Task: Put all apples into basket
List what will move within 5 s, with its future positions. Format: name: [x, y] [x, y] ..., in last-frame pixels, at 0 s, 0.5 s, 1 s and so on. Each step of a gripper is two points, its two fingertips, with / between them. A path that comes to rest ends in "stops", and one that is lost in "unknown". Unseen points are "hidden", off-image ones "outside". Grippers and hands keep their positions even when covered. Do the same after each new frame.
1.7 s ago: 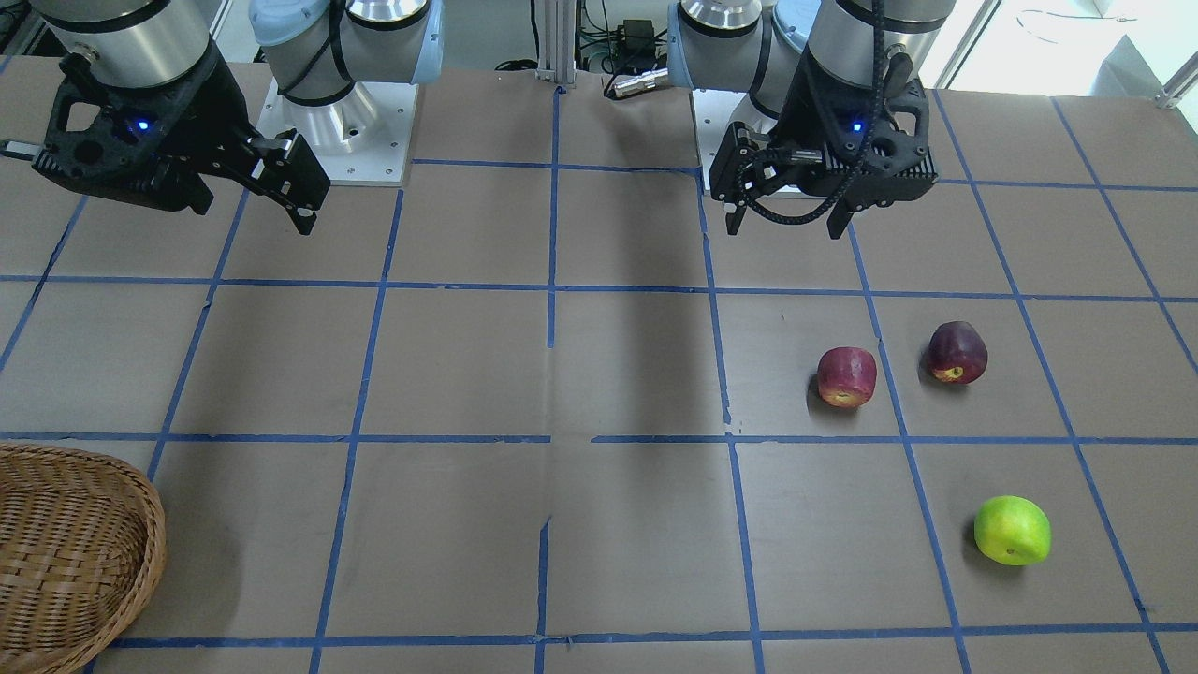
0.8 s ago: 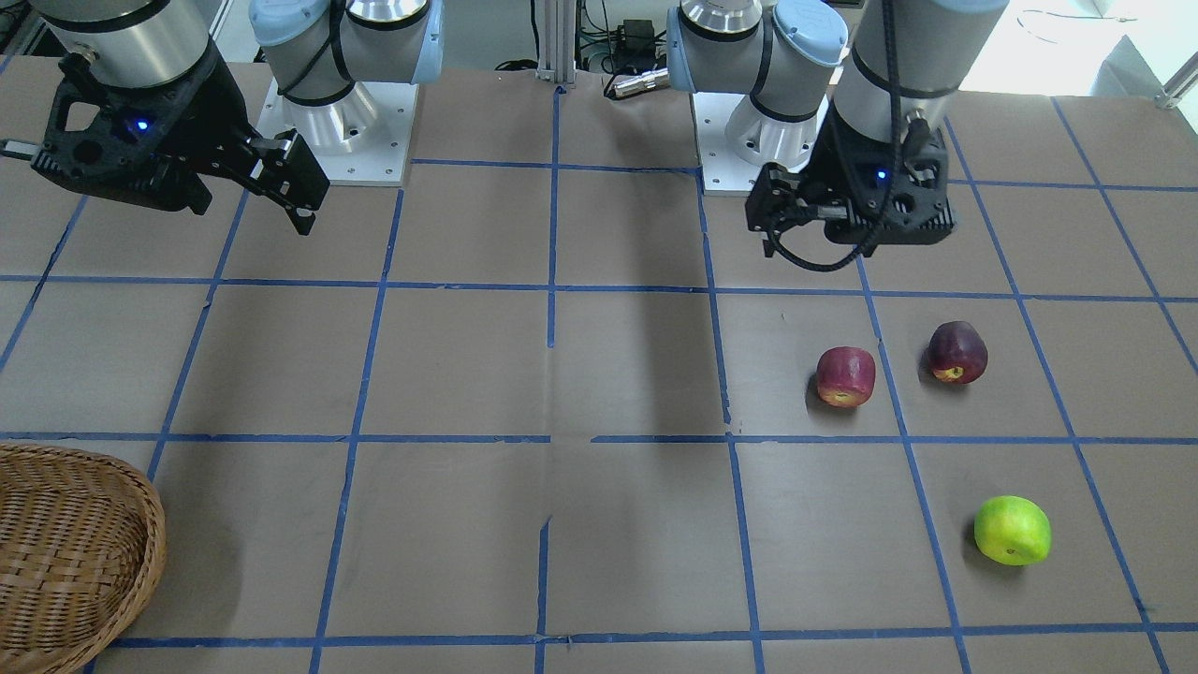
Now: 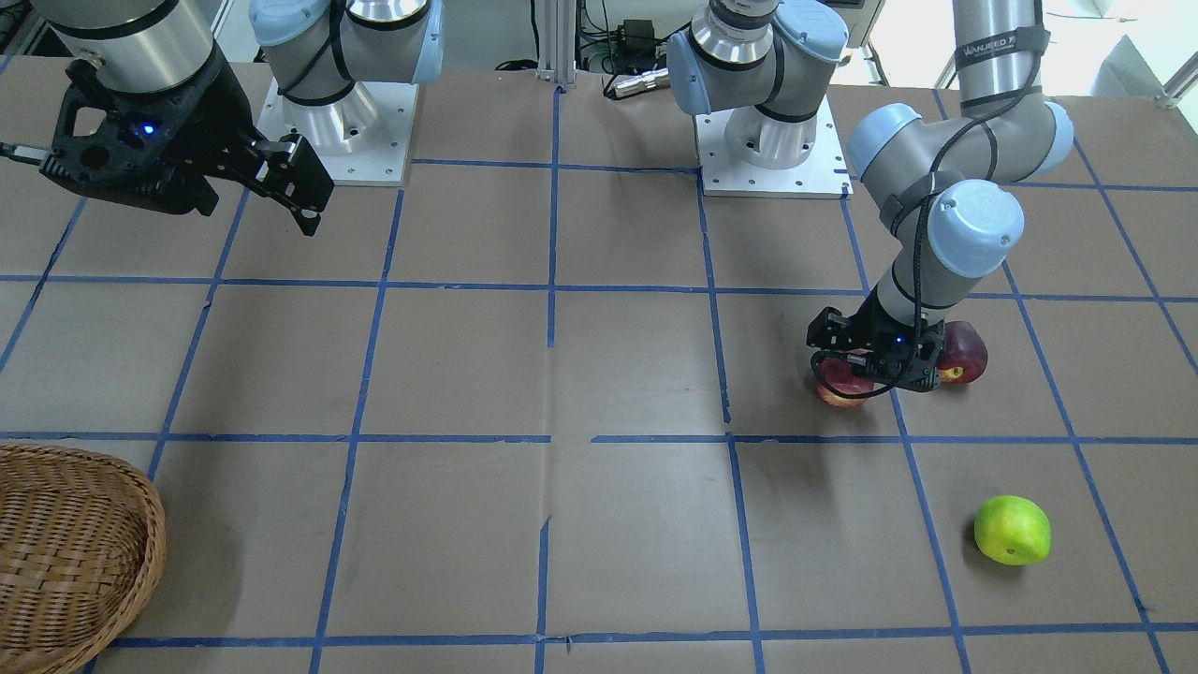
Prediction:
red apple: [846, 376] [781, 388] [717, 399] [645, 410] [554, 419] [550, 418] stops
robot's left gripper: [885, 371]/[820, 357] [860, 385]/[801, 369] [828, 398]/[776, 395] [649, 408]/[597, 413] [572, 416]/[521, 427] [630, 414]/[566, 434] [808, 385]/[737, 392] [965, 363]/[897, 353] [995, 349]/[934, 331] [980, 361]/[922, 345] [976, 366]/[928, 354]
robot's right gripper: [310, 230]/[215, 211] [310, 229]/[215, 211] [308, 229]/[212, 210] [307, 230]/[212, 211] [289, 263]/[196, 240] [300, 310]/[210, 291] [462, 373]/[374, 377] [562, 388]/[487, 401] [568, 395]/[500, 408] [583, 402]/[516, 417] [583, 419]/[518, 434]

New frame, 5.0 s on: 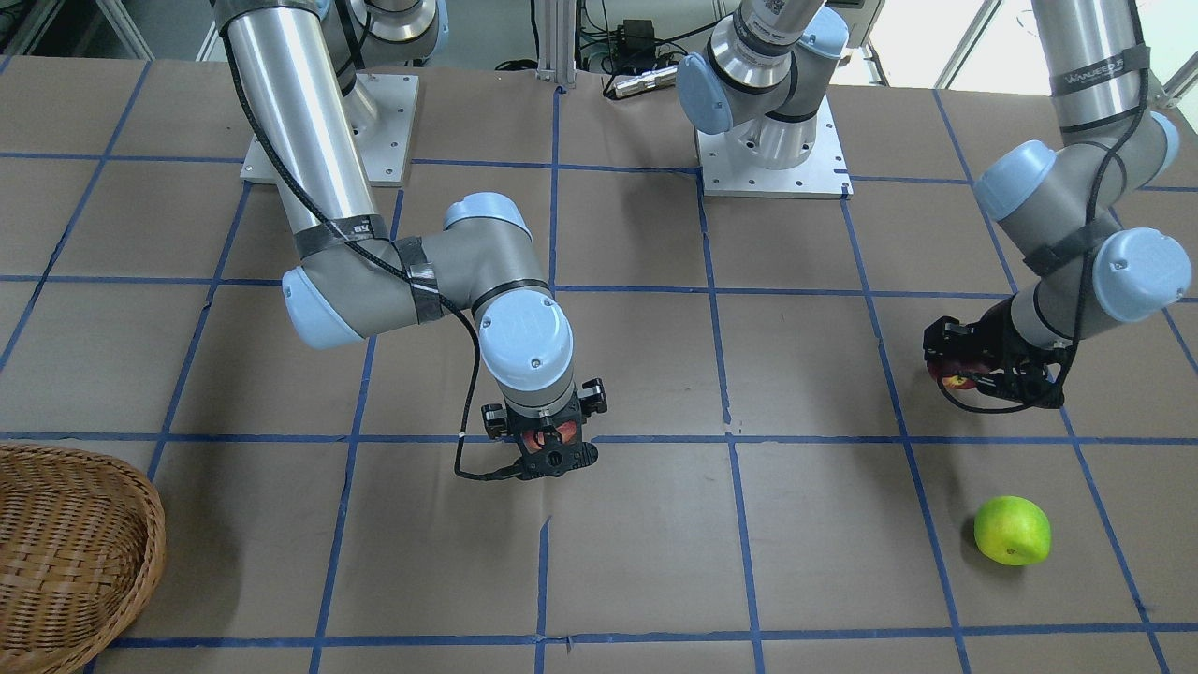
red apple: [545, 423] [500, 420] [244, 428] [15, 436] hidden hidden hidden hidden hidden hidden hidden
dark purple apple: [962, 358] [877, 379] [717, 400] [579, 416] [573, 416] [567, 416] stops
green apple: [1013, 530] [1013, 530] [1013, 530] [1013, 530] [1013, 530] [1013, 530] [1013, 530] [1013, 530] [1013, 530] [1009, 520] [995, 490]
robot's left gripper: [975, 366]/[927, 355] [912, 384]/[859, 382] [727, 407]/[674, 413] [597, 416]/[545, 419] [598, 414]/[532, 418] [736, 433]/[669, 447] [970, 477]/[891, 468] [1060, 522]/[982, 495] [1052, 548]/[978, 516] [1032, 556]/[964, 525] [1007, 510]/[948, 492]
robot's right gripper: [582, 419]/[518, 434] [545, 424]/[490, 435] [299, 456]/[229, 450] outside outside outside outside [24, 528]/outside [354, 465]/[267, 482] [542, 407]/[469, 436] [596, 390]/[531, 420]

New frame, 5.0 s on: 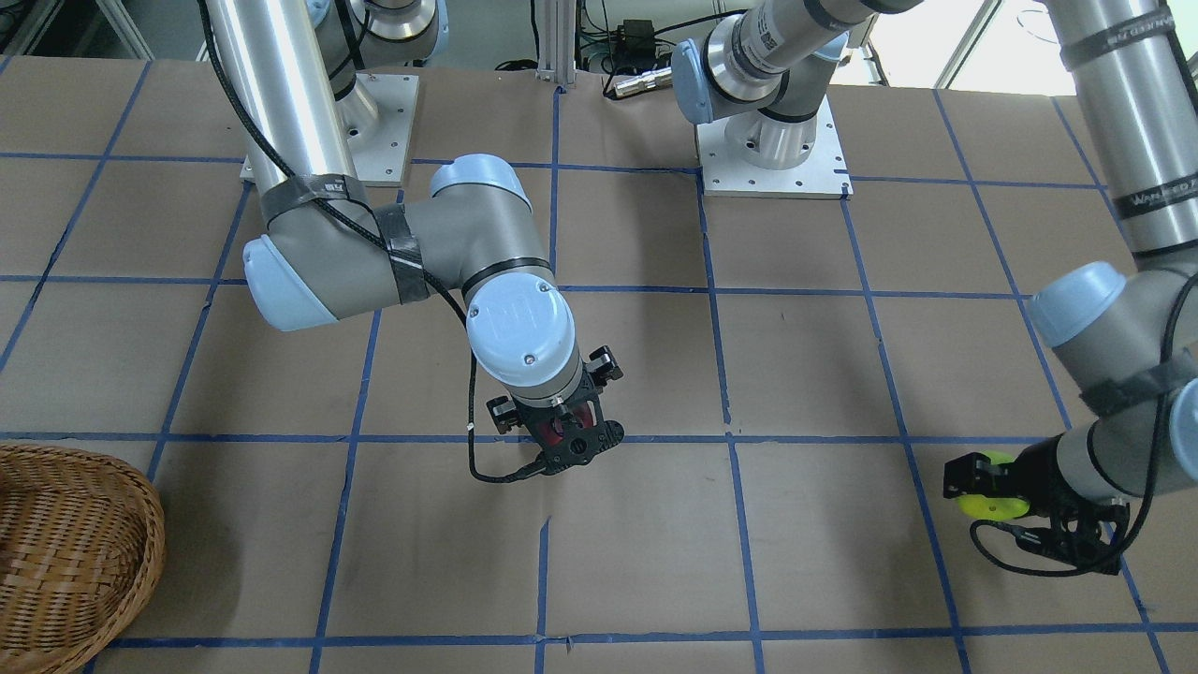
dark purple apple: [562, 416] [562, 416] [562, 416] [428, 442] [249, 477] [67, 513] [9, 536] [11, 545] stops
green apple: [994, 487] [906, 442] [819, 397] [693, 391] [589, 397] [544, 401] [539, 410] stops
robot's left gripper: [1001, 503]/[942, 486] [910, 435]/[855, 429] [834, 403]/[780, 404] [740, 410]/[683, 416] [595, 403]/[538, 404] [562, 417]/[506, 415] [585, 381]/[515, 377] [685, 271]/[607, 268] [796, 209]/[711, 208] [824, 218]/[735, 219] [819, 219]/[730, 219]
robot's right gripper: [597, 391]/[532, 421] [598, 401]/[536, 428] [594, 414]/[535, 440] [532, 434]/[477, 452] [252, 494]/[179, 494] [54, 534]/outside [29, 552]/outside [24, 558]/outside [123, 510]/[25, 517] [449, 432]/[365, 452] [582, 398]/[513, 423]

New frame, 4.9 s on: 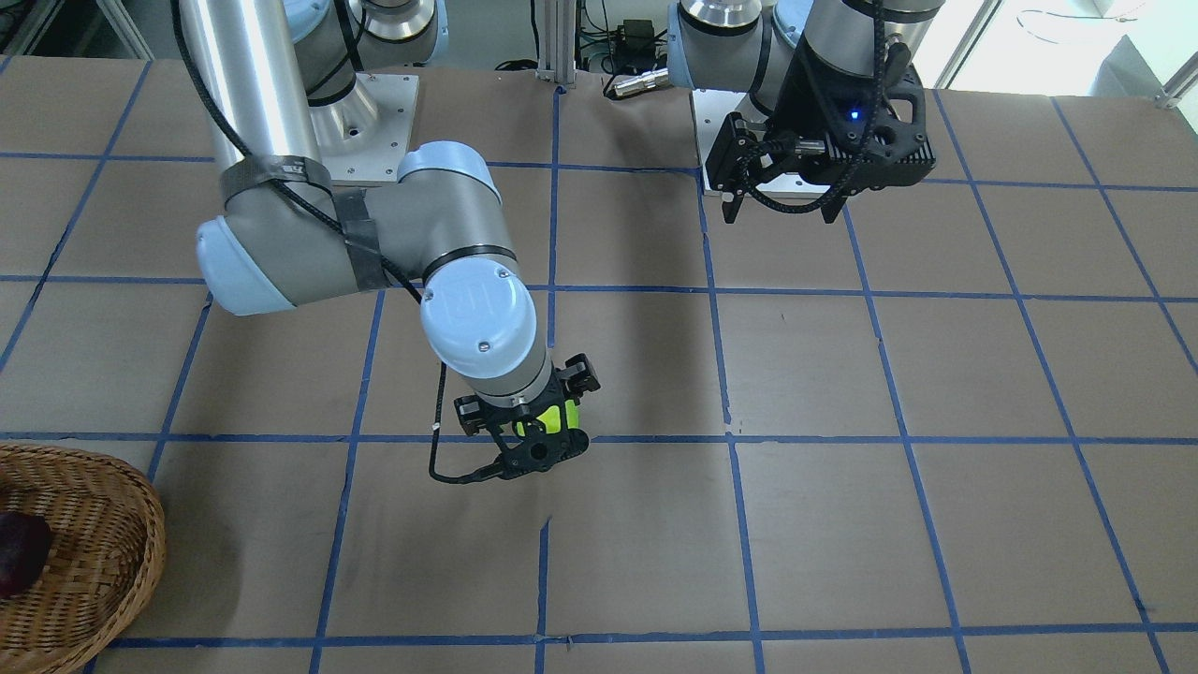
green apple: [545, 416] [544, 419] [543, 423] [543, 427] [397, 444] [251, 466] [149, 499] [47, 532] [57, 528] [68, 525] [77, 522]
robot's right gripper: [571, 402]/[501, 427] [589, 404]/[524, 428] [585, 415]/[523, 438] [576, 430]/[521, 450] [465, 450]/[394, 463] [176, 519]/[92, 517] [89, 556]/[8, 552] [72, 562]/outside [64, 535]/outside [170, 400]/[71, 397] [294, 279]/[193, 273]

